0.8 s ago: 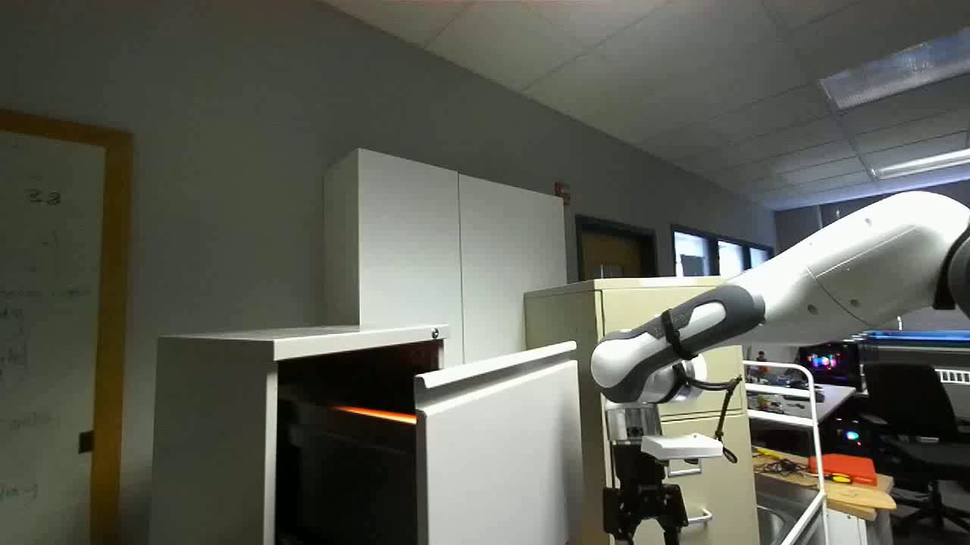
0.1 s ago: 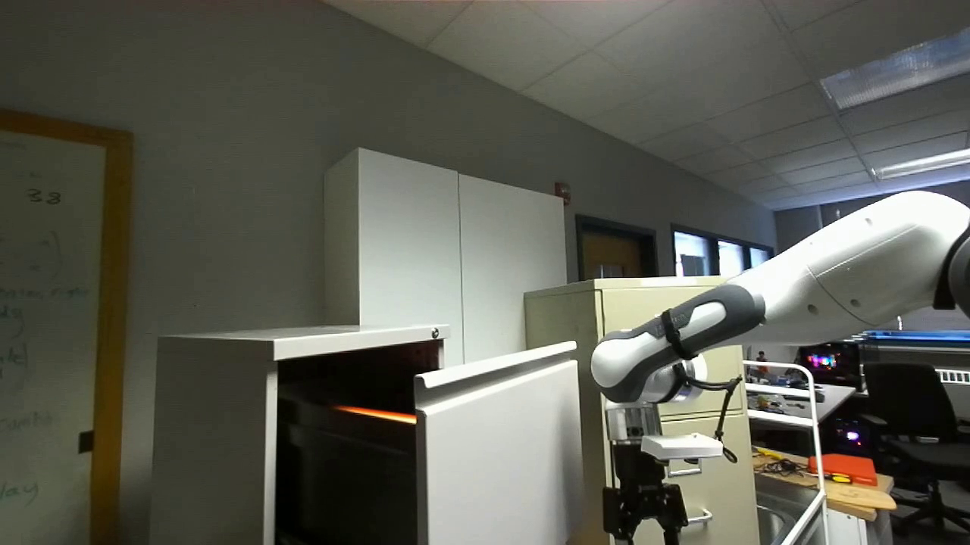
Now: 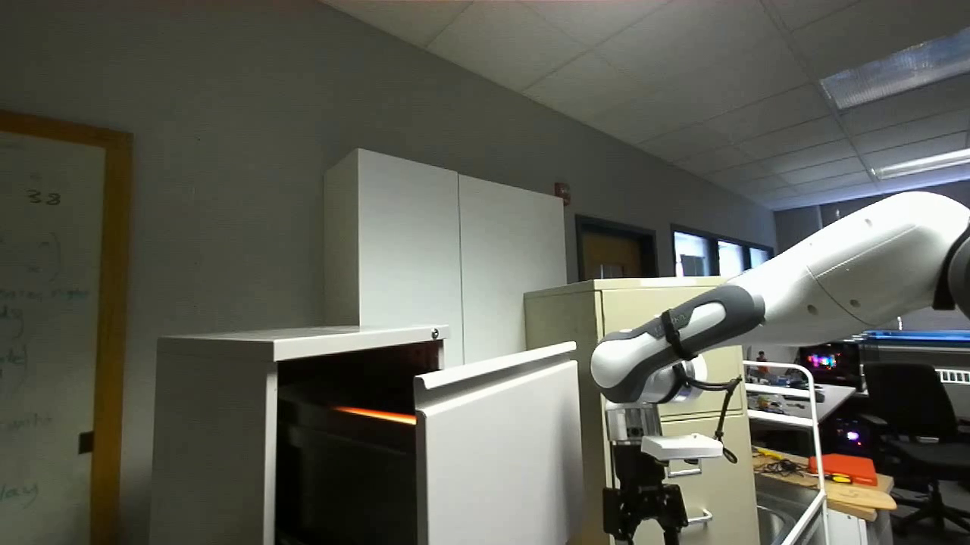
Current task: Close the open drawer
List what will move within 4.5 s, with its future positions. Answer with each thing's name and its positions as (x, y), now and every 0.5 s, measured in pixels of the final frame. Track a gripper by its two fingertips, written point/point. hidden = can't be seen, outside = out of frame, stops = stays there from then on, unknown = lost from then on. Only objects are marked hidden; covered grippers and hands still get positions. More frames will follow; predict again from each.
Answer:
white filing cabinet drawer: (446, 459) (446, 459) (446, 459) (446, 459) (446, 459) (444, 459) (441, 459) (426, 456) (400, 451) (380, 447)
gripper: outside outside outside outside (656, 529)/(618, 534) (615, 486)/(601, 488) (575, 443)/(574, 443) (538, 427)/(537, 427) (480, 421)/(480, 421) (438, 415)/(438, 415)

